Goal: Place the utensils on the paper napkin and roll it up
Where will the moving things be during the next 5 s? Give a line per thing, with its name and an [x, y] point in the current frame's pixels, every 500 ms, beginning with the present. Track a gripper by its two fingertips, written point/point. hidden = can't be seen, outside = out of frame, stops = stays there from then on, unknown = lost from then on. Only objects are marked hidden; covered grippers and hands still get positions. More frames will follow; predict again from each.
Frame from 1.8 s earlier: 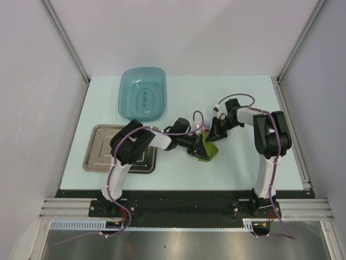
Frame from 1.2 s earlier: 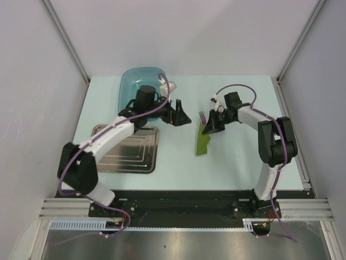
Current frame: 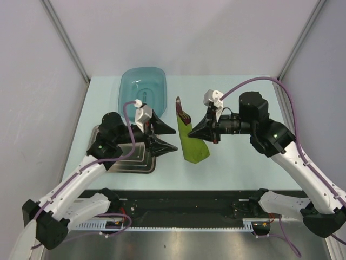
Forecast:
green napkin roll with knife and fork: [190, 136] [187, 141] [188, 145] [187, 144] [186, 142] [184, 141] [185, 139] [184, 138] [181, 134] stops
robot's left gripper: [176, 132]/[177, 147] [185, 136]/[184, 148] [184, 135]/[183, 146] [186, 132]/[186, 139] [187, 130]/[186, 136] [187, 130]/[187, 134] [187, 130]/[187, 132] [186, 128]/[186, 128] [182, 123]/[182, 123] stops
robot's right gripper: [189, 133]/[189, 133] [184, 139]/[184, 139] [185, 143]/[185, 143] [184, 141]/[184, 141] [183, 139]/[183, 139] [183, 138]/[183, 138] [183, 136]/[183, 136] [181, 140]/[184, 131] [188, 144]/[193, 131] [192, 151]/[193, 145] [193, 142]/[193, 142]

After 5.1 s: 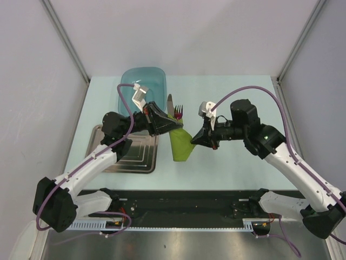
green napkin roll with knife and fork: [180, 133] [178, 129] [176, 125] [173, 120] [172, 117] [170, 115] [170, 115] [171, 116] [171, 114] [170, 110] [169, 106]
robot's left gripper: [183, 124]/[183, 124] [185, 126]/[185, 126] [181, 117]/[181, 117] [172, 107]/[172, 107] [172, 106]/[172, 106] [172, 105]/[172, 105] [174, 106]/[174, 106] [175, 106]/[175, 106] [174, 105]/[174, 105] [165, 106]/[168, 106] [169, 112]/[171, 112]
robot's right gripper: [191, 141]/[191, 141] [179, 142]/[179, 142] [188, 129]/[192, 123] [193, 113]/[198, 110] [176, 129]/[182, 123] [170, 132]/[176, 126] [169, 132]/[175, 125] [169, 133]/[171, 129] [168, 132]/[168, 132] [168, 128]/[168, 127] [166, 123]/[166, 123]

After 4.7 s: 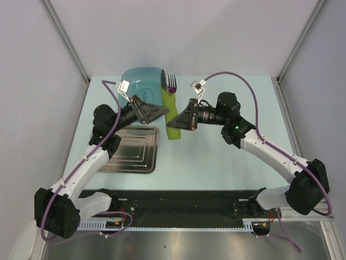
green napkin roll with knife and fork: [171, 106] [168, 105] [168, 104] [162, 95] [152, 80] [152, 86] [154, 91] [154, 94] [154, 97] [154, 99] [152, 100]
robot's left gripper: [165, 108]/[168, 108] [172, 114]/[173, 114] [172, 112]/[172, 112] [169, 110]/[169, 110] [155, 86]/[155, 86] [154, 90]/[154, 90] [156, 98]/[156, 98] [155, 98]/[155, 98] [155, 101]/[155, 101] [154, 103]/[156, 102] [148, 102]/[153, 98]
robot's right gripper: [168, 124]/[168, 124] [165, 123]/[165, 123] [165, 122]/[165, 122] [167, 119]/[171, 114] [185, 109]/[195, 105] [190, 109]/[200, 106] [190, 110]/[200, 108] [189, 111]/[199, 110] stops

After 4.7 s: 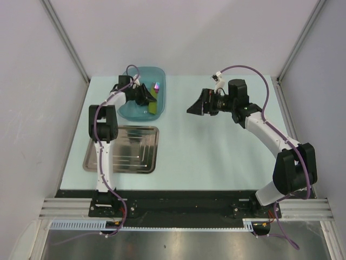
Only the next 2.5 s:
robot's left gripper: [153, 103]/[156, 101] [145, 100]/[151, 96] [142, 101]/[147, 99] [145, 106]/[148, 105] [146, 108]/[151, 106] [132, 82]/[147, 81]
robot's right gripper: [188, 111]/[197, 110] [187, 111]/[196, 110] [187, 110]/[196, 109] [187, 110]/[197, 108] [188, 110]/[198, 108] [206, 100]/[216, 98]

